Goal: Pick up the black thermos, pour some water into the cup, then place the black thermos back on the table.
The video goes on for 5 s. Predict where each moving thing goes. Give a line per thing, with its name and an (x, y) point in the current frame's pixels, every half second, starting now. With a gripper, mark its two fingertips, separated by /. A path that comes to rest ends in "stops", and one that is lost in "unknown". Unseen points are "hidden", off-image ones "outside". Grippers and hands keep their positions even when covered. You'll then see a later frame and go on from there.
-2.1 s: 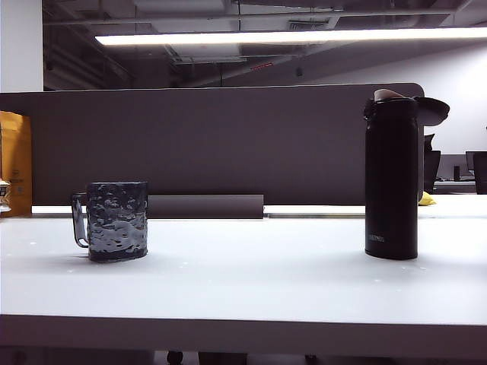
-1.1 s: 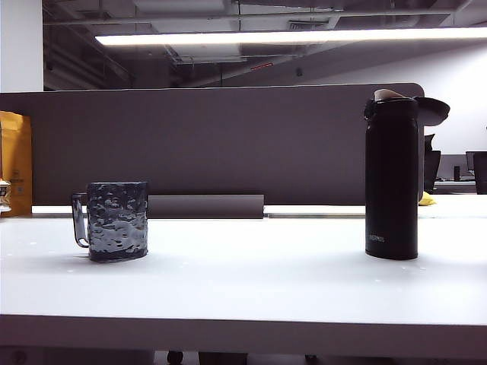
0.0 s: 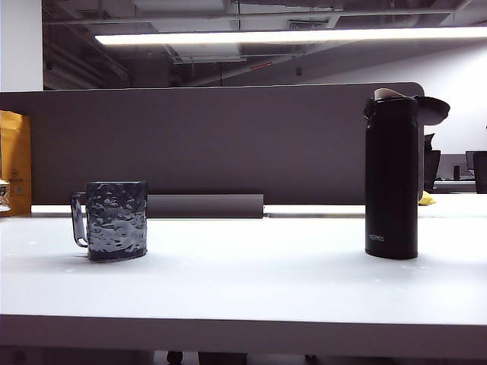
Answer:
black thermos: (393, 174) (393, 174) (393, 174) (393, 174) (393, 174) (393, 174) (391, 173) (246, 94) (181, 136) (177, 148) (174, 139)
robot's left gripper: outside outside (170, 7)/(172, 5) (206, 51)/(209, 49) (218, 57)/(221, 55) (217, 72)/(219, 70) (216, 81)/(219, 79) (54, 63)/(57, 62) (52, 158)/(54, 158) (58, 181)/(61, 180) (53, 189)/(56, 188)
robot's right gripper: outside outside (387, 38)/(441, 59) (384, 155)/(441, 162) (372, 177)/(427, 181) (352, 172)/(403, 172) (357, 172)/(391, 173) (214, 64)/(241, 58) (161, 153)/(175, 126) (162, 164)/(167, 131) (166, 166)/(162, 132)

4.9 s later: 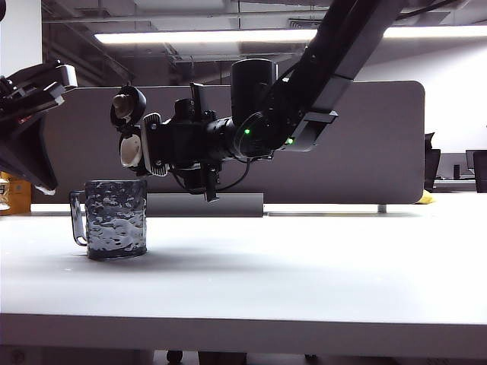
black thermos: (174, 140) (173, 132) (171, 128) (169, 125) (168, 123) (165, 123) (165, 123) (166, 122) (171, 120) (228, 111) (373, 96)
robot's left gripper: (53, 189)/(56, 188) (78, 189)/(81, 188) (62, 177)/(66, 177) (55, 181)/(58, 181) (55, 181)/(58, 181) (55, 181)/(58, 181) (55, 181)/(58, 181) (55, 181)/(58, 181) (61, 178)/(64, 178) (91, 34)/(94, 33) (266, 7)/(269, 4)
robot's right gripper: (165, 167)/(162, 132) (164, 161)/(158, 126) (161, 150)/(154, 116) (160, 146)/(150, 112) (160, 145)/(150, 110) (158, 145)/(147, 111) (158, 145)/(147, 111) (158, 144)/(147, 110) (152, 145)/(153, 110) (187, 97)/(215, 86) (342, 76)/(378, 77)

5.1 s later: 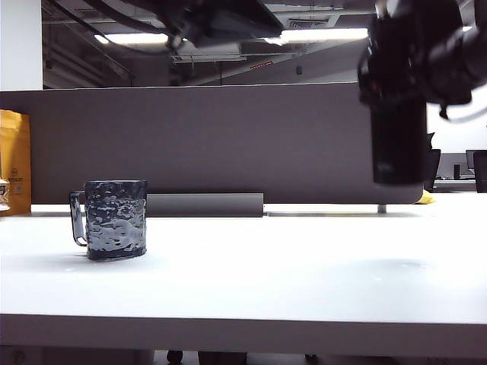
black thermos: (398, 93) (403, 154) (402, 171) stops
robot's left gripper: (282, 29)/(285, 27) (312, 47)/(315, 45) (334, 79)/(337, 77) (334, 82)/(337, 80) outside outside outside (62, 112)/(65, 108) (65, 156)/(68, 153) (57, 157)/(60, 154) (32, 134)/(35, 131)
robot's right gripper: (359, 97)/(396, 96) (369, 152)/(404, 150) (368, 168)/(403, 166) (361, 173)/(411, 169) (416, 110)/(418, 110) outside outside outside outside outside outside

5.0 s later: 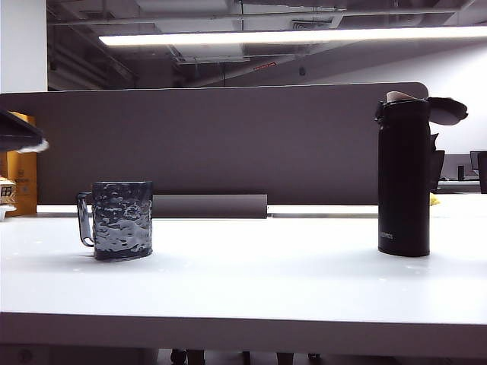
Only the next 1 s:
robot's left gripper: (34, 134)/(37, 131) outside outside

